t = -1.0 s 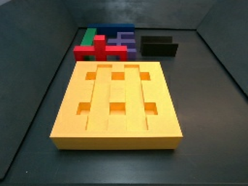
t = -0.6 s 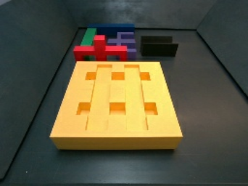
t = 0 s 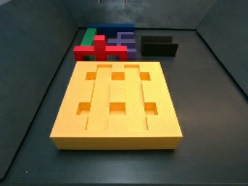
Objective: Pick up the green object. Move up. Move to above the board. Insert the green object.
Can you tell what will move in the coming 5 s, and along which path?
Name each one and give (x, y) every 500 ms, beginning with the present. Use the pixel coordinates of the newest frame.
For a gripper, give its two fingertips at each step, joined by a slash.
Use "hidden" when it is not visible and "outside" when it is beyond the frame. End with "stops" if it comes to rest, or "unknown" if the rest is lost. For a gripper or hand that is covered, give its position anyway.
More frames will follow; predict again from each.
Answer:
green bar: (89, 43) (89, 43) (89, 43) (89, 43) (89, 43) (89, 43) (89, 43) (89, 43) (89, 43) (89, 44) (86, 29)
robot gripper: (100, 3)/(126, 5) (83, 22)/(109, 23) (77, 33)/(103, 34) (77, 40)/(103, 41) (77, 43)/(103, 44) (78, 44)/(101, 45) (79, 45)/(99, 45) (81, 45)/(97, 45) (82, 45)/(96, 46) (82, 46)/(96, 46) (80, 29)/(94, 30)

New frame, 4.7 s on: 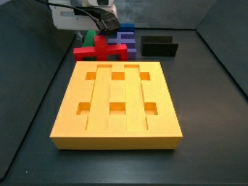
green bar: (90, 44) (84, 18) (81, 3) hidden hidden hidden (106, 8) (108, 46) (103, 69) (93, 86) (95, 92)
robot gripper: (83, 46)/(96, 46) (78, 18)/(93, 19) (76, 2)/(91, 3) outside outside outside outside (94, 46)/(124, 47) (92, 69)/(117, 70) (83, 84)/(105, 85) (85, 90)/(106, 91)

